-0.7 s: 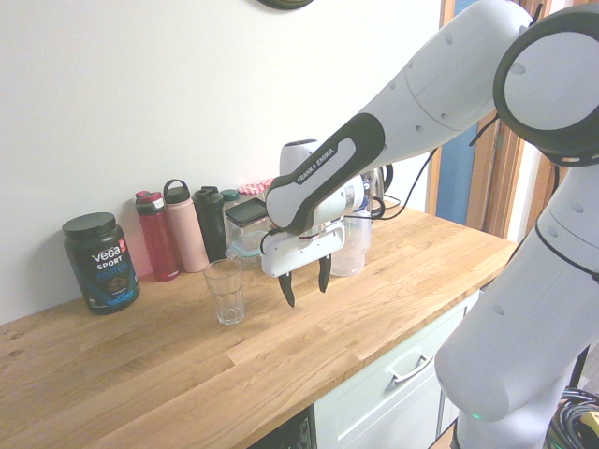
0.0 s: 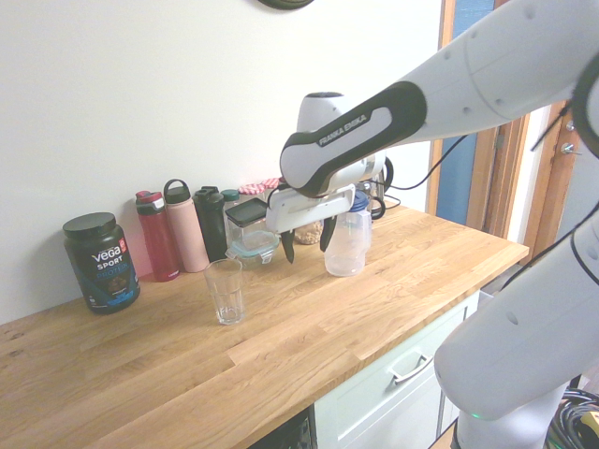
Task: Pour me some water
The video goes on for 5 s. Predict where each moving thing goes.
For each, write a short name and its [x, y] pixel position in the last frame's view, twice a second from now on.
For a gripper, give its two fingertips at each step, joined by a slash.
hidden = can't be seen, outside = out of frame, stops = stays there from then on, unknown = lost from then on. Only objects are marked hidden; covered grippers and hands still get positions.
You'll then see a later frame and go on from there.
clear plastic pitcher with blue lid: [345, 231] [345, 231] [345, 231] [345, 231] [344, 230] [343, 230] [336, 227] [314, 220] [292, 213] [273, 220] [257, 235]
robot gripper: [291, 263]/[323, 252] [329, 240]/[359, 230] [367, 218]/[395, 208] [353, 232]/[380, 223] [352, 233]/[372, 226] [353, 234]/[363, 228] [348, 230]/[353, 227] [331, 218]/[335, 215] [313, 205]/[317, 202] [293, 208]/[296, 205] [272, 219]/[275, 216]

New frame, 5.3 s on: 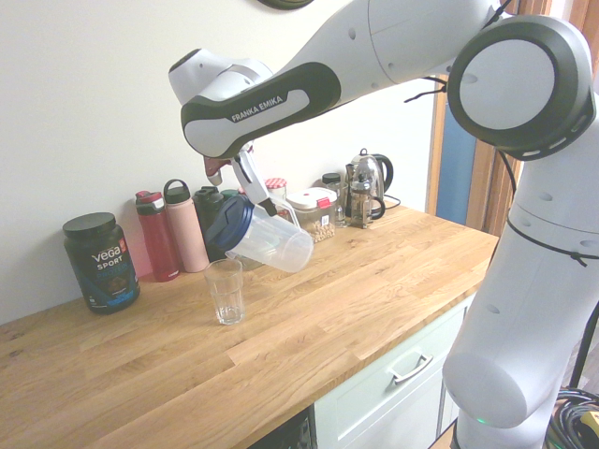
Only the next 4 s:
clear plastic pitcher with blue lid: [260, 234] [270, 233] [266, 223] [260, 212] [260, 204] [273, 203] [287, 204] [310, 213] [330, 224]
robot gripper: [272, 216]/[275, 213] [274, 213]/[278, 210] [273, 204]/[277, 200] [272, 194]/[276, 190] [275, 190]/[279, 185] [286, 199]/[291, 194] [300, 208]/[305, 203] [321, 214]/[325, 210] [340, 226]/[353, 221]

